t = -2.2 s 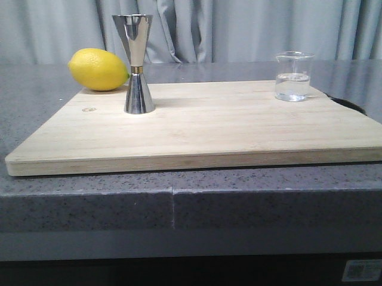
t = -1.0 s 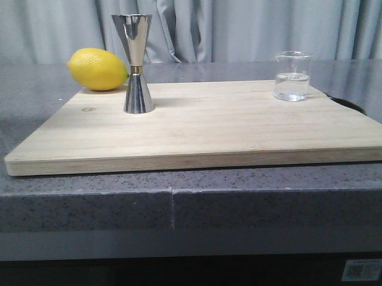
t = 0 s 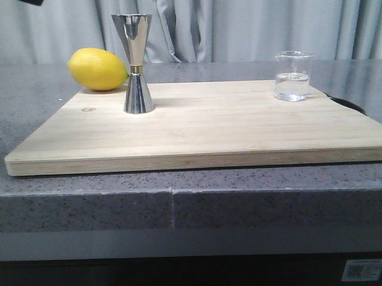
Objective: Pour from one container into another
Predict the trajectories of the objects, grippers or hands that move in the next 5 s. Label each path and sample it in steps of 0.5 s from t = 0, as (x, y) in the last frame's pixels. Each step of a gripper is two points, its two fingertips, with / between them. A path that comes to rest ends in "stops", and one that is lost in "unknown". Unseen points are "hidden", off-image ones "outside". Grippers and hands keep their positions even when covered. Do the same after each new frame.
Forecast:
steel double-cone jigger: (135, 64) (135, 64) (135, 64) (135, 64) (135, 64) (135, 64) (135, 64) (136, 62) (138, 61) (140, 48) (141, 45)
robot's left gripper: outside (59, 26)/(60, 22) (104, 72)/(106, 76) (126, 56)/(134, 62) (133, 55)/(144, 60) (147, 79)/(156, 84) (150, 79)/(157, 82) (152, 77)/(156, 78) (154, 75)/(158, 76) (157, 63)/(160, 64) (158, 57)/(160, 58)
robot's right gripper: outside outside outside outside outside outside outside outside (368, 12)/outside (331, 25)/outside (313, 57)/(362, 54)

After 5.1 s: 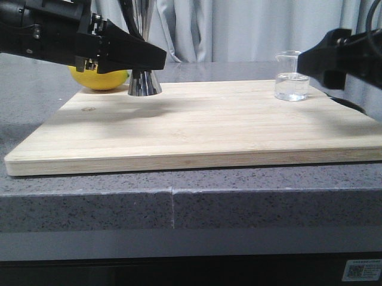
steel double-cone jigger: (141, 45) (141, 46) (141, 47) (141, 48) (141, 48) (141, 49) (141, 49) (141, 49) (141, 48) (142, 47) (148, 47)
small clear glass beaker: (292, 77) (292, 77) (292, 77) (292, 77) (292, 77) (292, 77) (292, 77) (293, 75) (294, 64) (298, 34) (301, 14)
robot's left gripper: (158, 58)/(160, 59) (158, 59)/(160, 61) (158, 60)/(160, 61) (158, 60)/(160, 61) (158, 61)/(160, 62) (158, 62)/(160, 63) (158, 62)/(160, 63) (158, 62)/(160, 63) (158, 62)/(160, 63) (159, 59)/(161, 61) (167, 61)/(169, 62)
robot's right gripper: (307, 64)/(355, 61) (292, 77)/(337, 74) (283, 62)/(326, 59) (281, 62)/(324, 59) (269, 77)/(310, 73) (264, 77)/(304, 73) (272, 76)/(297, 74) (274, 76)/(296, 74) (272, 72)/(294, 70) (278, 32)/(301, 28) outside

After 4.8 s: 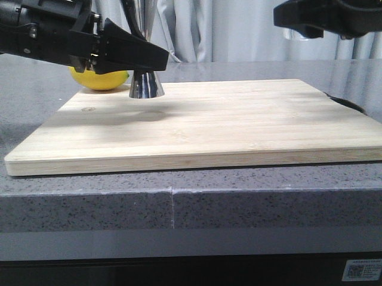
steel double-cone jigger: (143, 46) (156, 49) (161, 50) (161, 52) (171, 54) (171, 54) (171, 54) (171, 54) (174, 56) (177, 57) (178, 57)
robot's left gripper: (163, 59)/(164, 60) (174, 63)/(176, 64) (180, 64)/(181, 65) (181, 65)/(182, 67) (190, 68)/(191, 69) (190, 68)/(191, 69) (190, 68)/(191, 69) (190, 68)/(191, 69) (190, 68)/(191, 70) (197, 70)/(199, 72) (197, 70)/(199, 72)
robot's right gripper: (280, 15)/(304, 9) outside outside outside outside outside outside outside outside outside outside

